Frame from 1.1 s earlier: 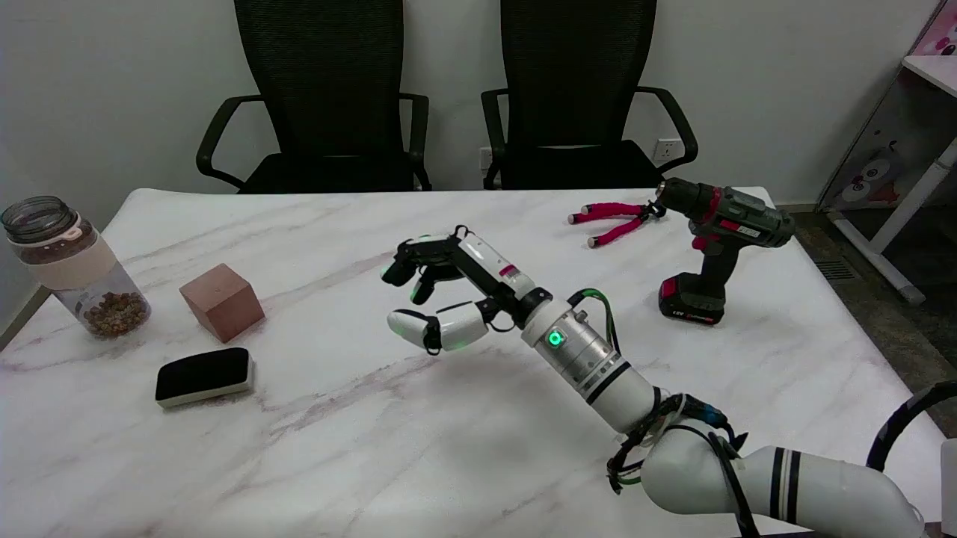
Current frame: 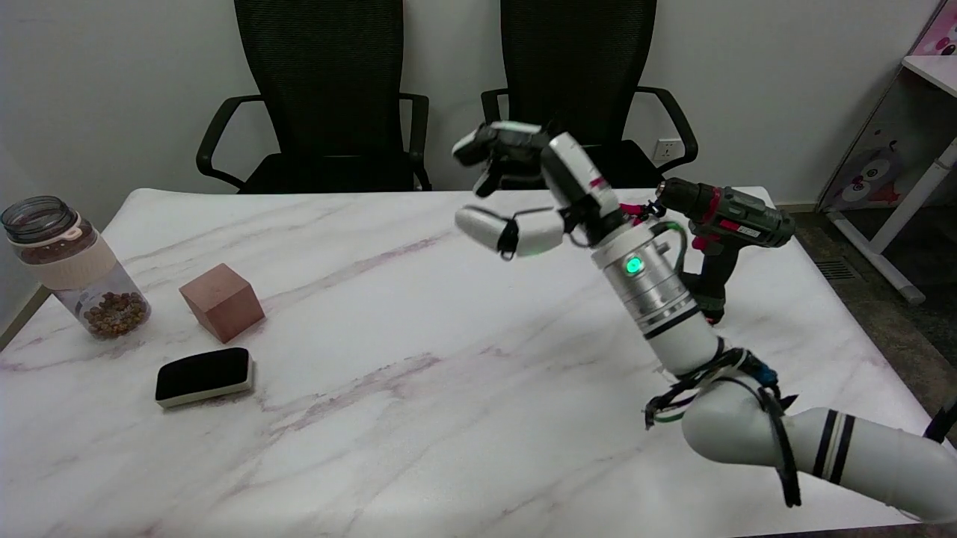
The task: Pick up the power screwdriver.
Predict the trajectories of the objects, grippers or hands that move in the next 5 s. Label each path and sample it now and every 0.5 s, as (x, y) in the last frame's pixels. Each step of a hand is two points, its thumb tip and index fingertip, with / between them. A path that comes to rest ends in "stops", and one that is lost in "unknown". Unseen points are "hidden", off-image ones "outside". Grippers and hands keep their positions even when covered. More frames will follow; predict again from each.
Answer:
five-fingered robot hand: (459, 217)/(456, 154) (549, 86)/(550, 31) (689, 10)/(694, 0) (802, 21)/(817, 10) (845, 96)/(867, 72) (809, 200)/(815, 178) (798, 237)/(793, 211) (787, 274)/(771, 245) (769, 296)/(745, 267) (743, 290)/(718, 262) (716, 275)/(688, 248)

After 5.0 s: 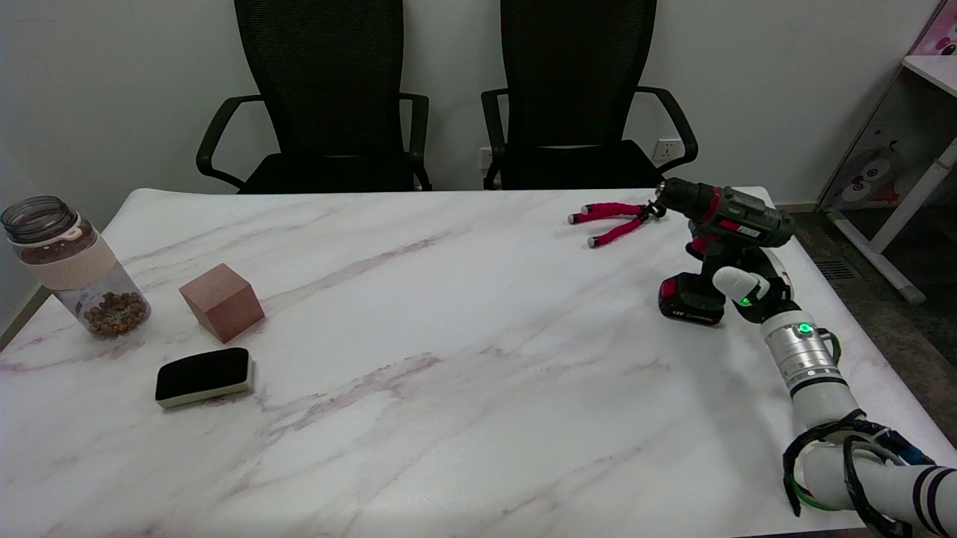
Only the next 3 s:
black and red power screwdriver: (718, 248) (714, 246) (714, 246) (722, 251) (727, 253) (723, 242) (715, 226)
five-fingered robot hand: (716, 275)/(688, 248) (693, 258)/(676, 247) (680, 248)/(678, 235) (682, 245)/(693, 230) (686, 241)/(703, 231) (681, 228)/(701, 221) (673, 211)/(692, 205)

